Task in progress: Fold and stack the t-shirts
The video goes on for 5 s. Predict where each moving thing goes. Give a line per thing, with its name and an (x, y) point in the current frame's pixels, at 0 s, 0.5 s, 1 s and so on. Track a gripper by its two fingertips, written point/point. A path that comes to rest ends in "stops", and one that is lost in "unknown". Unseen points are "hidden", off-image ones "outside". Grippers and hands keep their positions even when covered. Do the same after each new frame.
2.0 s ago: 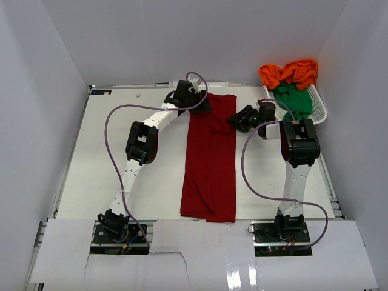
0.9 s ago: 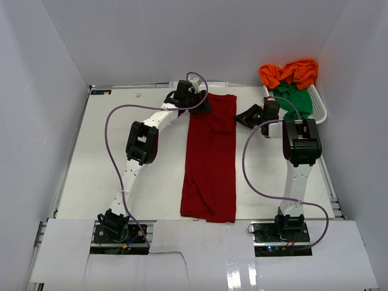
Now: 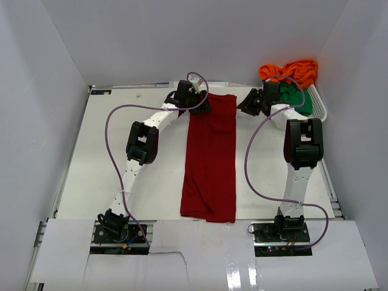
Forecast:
dark red t-shirt: (210, 159) (210, 159) (210, 158) (207, 152) (204, 149) (203, 148) stops
robot's left gripper: (202, 110)/(211, 110) (201, 109)/(211, 109) (201, 109)/(210, 109) (195, 106)/(205, 106) (186, 103)/(196, 101) (185, 102)/(195, 100) (183, 101)/(193, 99) stops
robot's right gripper: (238, 107)/(241, 110) (227, 102)/(227, 102) (227, 111)/(227, 111) (222, 113)/(228, 116) (209, 169)/(217, 170) (209, 186)/(216, 186) (202, 189)/(208, 189) (200, 191)/(206, 191) (205, 192)/(205, 192) (200, 196)/(200, 196) (199, 200)/(199, 200)

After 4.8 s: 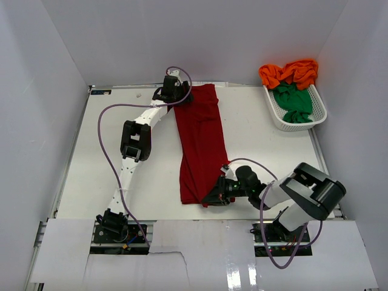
robot's left gripper: (182, 100)/(192, 98) (182, 100)/(192, 98) (182, 100)/(192, 98) (182, 100)/(192, 98) (181, 99)/(191, 98) (180, 99)/(191, 98) (180, 99)/(190, 98) (180, 99)/(190, 98) (180, 99)/(190, 98) (179, 99)/(190, 98) (174, 97)/(188, 96)
robot's right gripper: (201, 201)/(201, 201) (194, 190)/(198, 193) (209, 192)/(216, 193) (201, 195)/(208, 195) (194, 197)/(201, 194) (193, 198)/(201, 195) (197, 196)/(197, 196) (191, 197)/(191, 197) (189, 201)/(189, 201) (184, 206)/(185, 205) (184, 191)/(196, 186)

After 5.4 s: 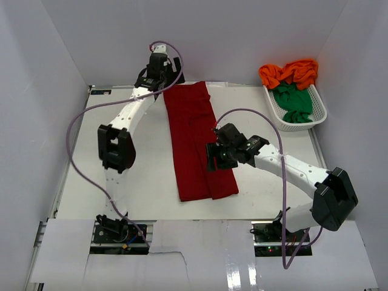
dark red t-shirt: (198, 143) (198, 143) (198, 143) (198, 143) (198, 143) (198, 143) (196, 144) (192, 145) (192, 141) (192, 135) (192, 128)
robot's left gripper: (166, 81)/(183, 77) (159, 160)/(177, 156) (169, 182)/(188, 178) (171, 200)/(189, 197) (173, 197)/(187, 194) (182, 199)/(187, 198) (182, 200)/(182, 200) (171, 197)/(171, 197) (174, 192)/(174, 192) (173, 178)/(173, 178) (173, 149)/(173, 149)
robot's right gripper: (207, 170)/(220, 168) (229, 172)/(238, 171) (231, 187)/(238, 187) (234, 189)/(235, 189) (234, 189)/(234, 189) (233, 189)/(233, 189) (231, 191)/(231, 191) (220, 197)/(220, 197) (214, 186)/(214, 186) (214, 171)/(214, 171) (214, 145)/(214, 145)

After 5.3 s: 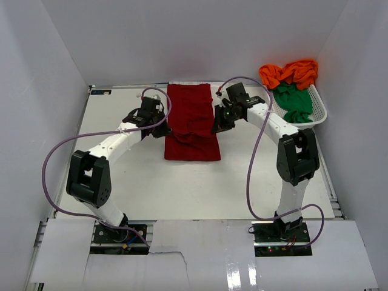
robot's left gripper: (171, 133)/(171, 133) (174, 130)/(174, 130) (171, 124)/(171, 124) (165, 127)/(178, 121) (159, 116)/(175, 109) (155, 150)/(172, 144) (158, 159)/(173, 152) (161, 157)/(175, 148) stops
robot's right gripper: (212, 132)/(212, 132) (212, 122)/(212, 122) (211, 118)/(211, 118) (208, 114)/(216, 115) (213, 110)/(221, 111) (216, 139)/(224, 141) (214, 150)/(222, 153) (214, 149)/(218, 150) (213, 149)/(219, 151) (215, 151)/(222, 152) (214, 151)/(217, 152)

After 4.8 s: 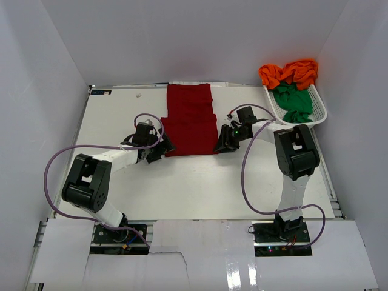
dark red t-shirt: (190, 121) (190, 121) (190, 121) (193, 129) (197, 141) (201, 142) (204, 141) (203, 134) (203, 130) (204, 128) (206, 125)
robot's left gripper: (161, 157)/(175, 149) (164, 157)/(171, 153) (168, 156)/(172, 153) (169, 152)/(169, 152) (171, 179)/(171, 179) (176, 178)/(176, 178) (179, 148)/(179, 148) (180, 120)/(180, 120) (184, 111)/(184, 111) (188, 104)/(188, 104) (192, 98)/(192, 98)
robot's right gripper: (214, 150)/(218, 152) (215, 152)/(215, 152) (215, 152)/(215, 152) (216, 152)/(216, 152) (222, 184)/(222, 184) (223, 187)/(223, 187) (229, 160)/(229, 160) (227, 142)/(227, 142) (228, 133)/(228, 133) (231, 124)/(231, 124) (233, 116)/(233, 116)

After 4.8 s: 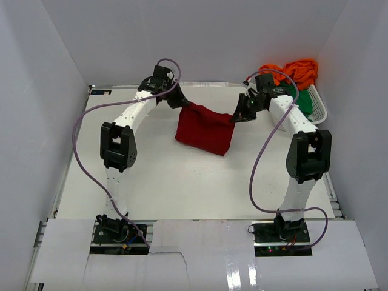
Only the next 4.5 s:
dark red t-shirt: (205, 129) (208, 122) (210, 120) (210, 120) (211, 121) (209, 121) (207, 119) (200, 115) (139, 110) (111, 111)
robot's left gripper: (189, 104)/(189, 104) (194, 94)/(194, 94) (193, 95)/(204, 88) (192, 90)/(205, 87) (205, 117)/(211, 114) (205, 122)/(210, 118) (201, 121)/(209, 118) (192, 118)/(201, 112) (127, 110)/(137, 102) (98, 99)/(110, 89)
robot's right gripper: (231, 121)/(231, 121) (234, 113)/(235, 113) (235, 103)/(242, 105) (232, 108)/(239, 110) (228, 119)/(228, 119) (214, 132)/(214, 132) (212, 125)/(214, 127) (222, 99)/(225, 100) (224, 108)/(228, 109) (225, 116)/(229, 116)

